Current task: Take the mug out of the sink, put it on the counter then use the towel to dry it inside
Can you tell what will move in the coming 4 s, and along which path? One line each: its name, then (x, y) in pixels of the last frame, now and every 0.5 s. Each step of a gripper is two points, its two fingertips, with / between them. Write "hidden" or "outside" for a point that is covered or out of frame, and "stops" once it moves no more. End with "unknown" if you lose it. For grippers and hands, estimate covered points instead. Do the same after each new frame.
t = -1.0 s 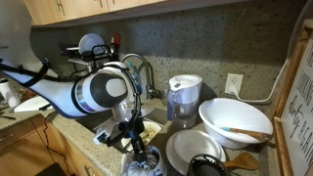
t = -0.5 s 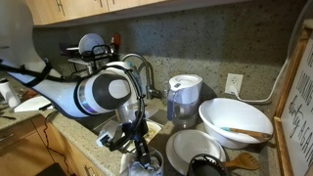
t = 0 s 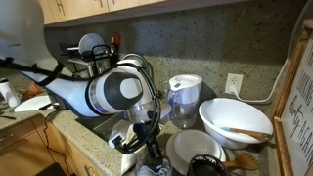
white towel with dark stripes: (143, 167) (148, 163) (153, 158) (156, 148) (159, 138) (164, 147) (162, 159) (158, 159) (158, 159)
white mug: (155, 169) (158, 170) (161, 171) stops
gripper: (160, 172)/(160, 172) (168, 168)/(167, 168) (169, 143)/(168, 143) (166, 112)/(165, 112) (172, 104)/(171, 104) (184, 131)/(184, 131) (189, 152)/(182, 148) (186, 146)/(174, 139) (166, 124)/(153, 118)

